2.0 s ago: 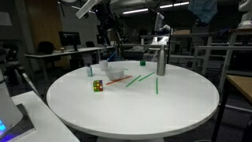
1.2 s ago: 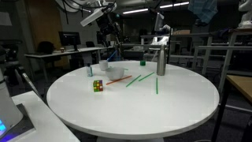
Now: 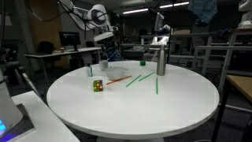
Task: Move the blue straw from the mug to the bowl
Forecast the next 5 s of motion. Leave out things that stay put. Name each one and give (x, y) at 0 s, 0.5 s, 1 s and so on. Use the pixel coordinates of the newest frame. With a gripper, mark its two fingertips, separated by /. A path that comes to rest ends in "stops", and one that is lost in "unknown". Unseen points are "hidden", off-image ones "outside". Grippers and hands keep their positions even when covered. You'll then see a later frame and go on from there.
gripper: (119, 55)/(109, 57) (116, 54)/(107, 56) (113, 51)/(105, 51) (112, 50)/(105, 48) (115, 51)/(108, 48) (113, 55)/(106, 51) (113, 53)/(106, 50) (115, 52)/(108, 50) (116, 52)/(109, 51) (117, 54)/(109, 52) (117, 54)/(110, 53)

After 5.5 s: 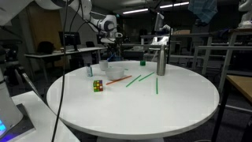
blue straw: (110, 58) (110, 59) (111, 58) (120, 53) (120, 51) (119, 53) (118, 56) (118, 60) (117, 63) (117, 66) (117, 67)
gripper: (116, 56)/(113, 55) (115, 56)/(115, 56) (119, 53)/(119, 53) (123, 45)/(123, 45) (126, 40)/(126, 40) (121, 41)/(120, 41) (120, 44)/(120, 45) (122, 48)/(122, 48) (122, 53)/(122, 53) (122, 56)/(122, 56) (123, 57)/(122, 57)

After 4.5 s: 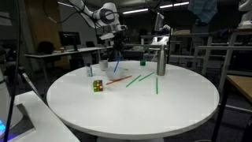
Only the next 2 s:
blue straw: (117, 66) (117, 67) (120, 68) (122, 68) (122, 68)
gripper: (122, 56)/(122, 56) (123, 57)/(122, 57) (125, 56)/(121, 56) (127, 54)/(119, 54) (126, 53)/(118, 54)

